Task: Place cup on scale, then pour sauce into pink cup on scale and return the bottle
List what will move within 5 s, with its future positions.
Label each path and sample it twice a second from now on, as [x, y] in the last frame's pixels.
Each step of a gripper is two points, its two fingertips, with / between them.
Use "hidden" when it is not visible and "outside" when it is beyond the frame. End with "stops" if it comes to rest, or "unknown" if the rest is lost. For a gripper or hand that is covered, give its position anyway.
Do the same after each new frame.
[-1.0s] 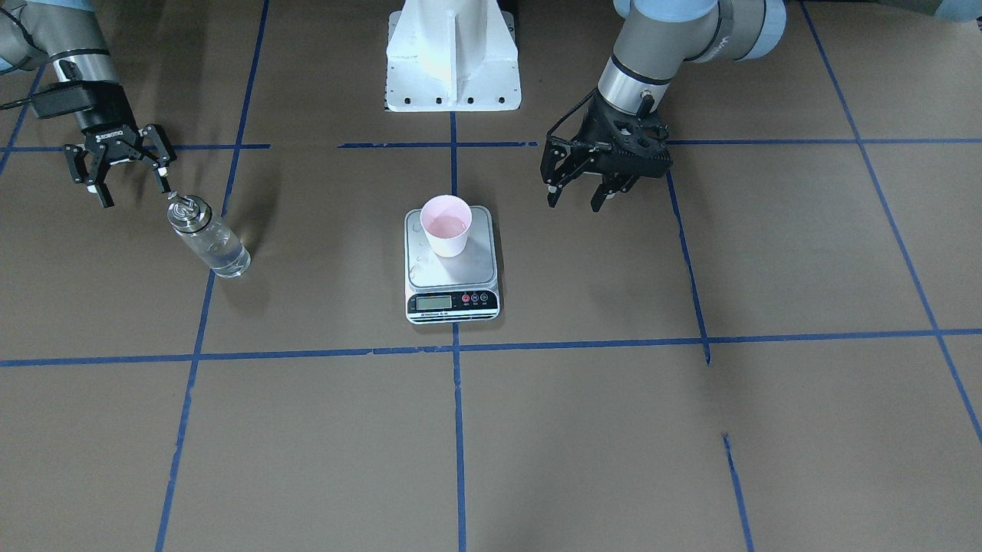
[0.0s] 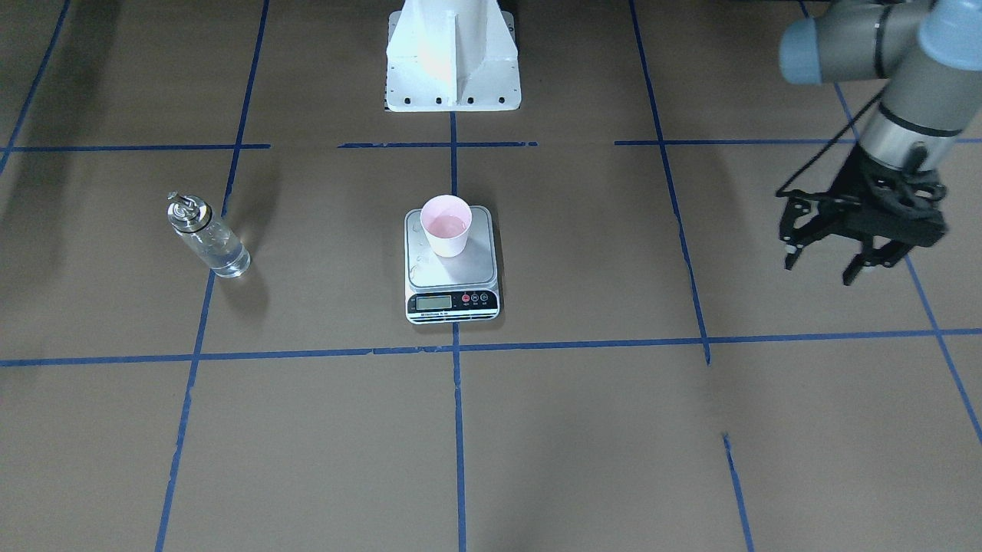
robot's left gripper: [839, 280]/[787, 266] outside/[966, 278] outside outside outside outside outside outside outside outside/[973, 261] outside

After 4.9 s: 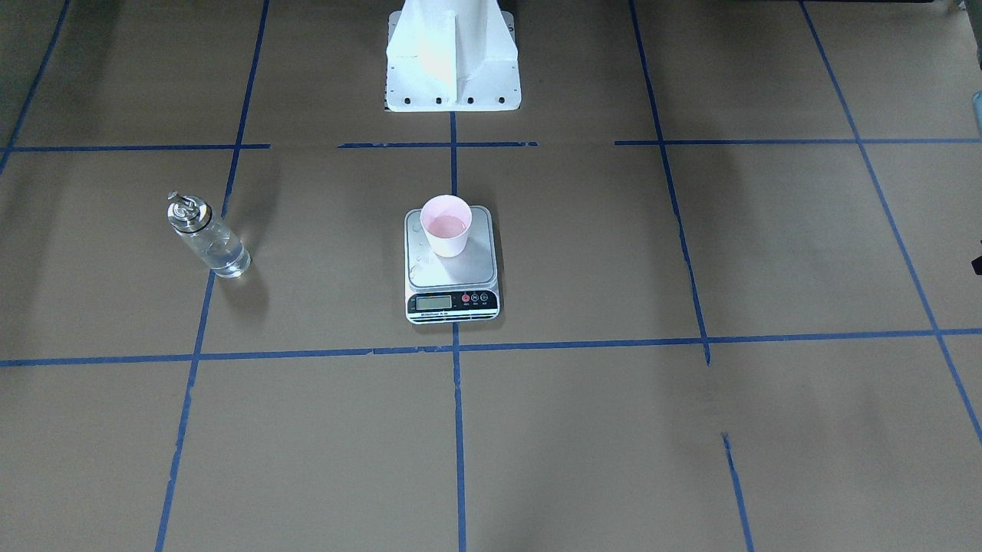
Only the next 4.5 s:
robot's left gripper: outside/[978, 270] outside outside outside outside outside outside outside outside outside

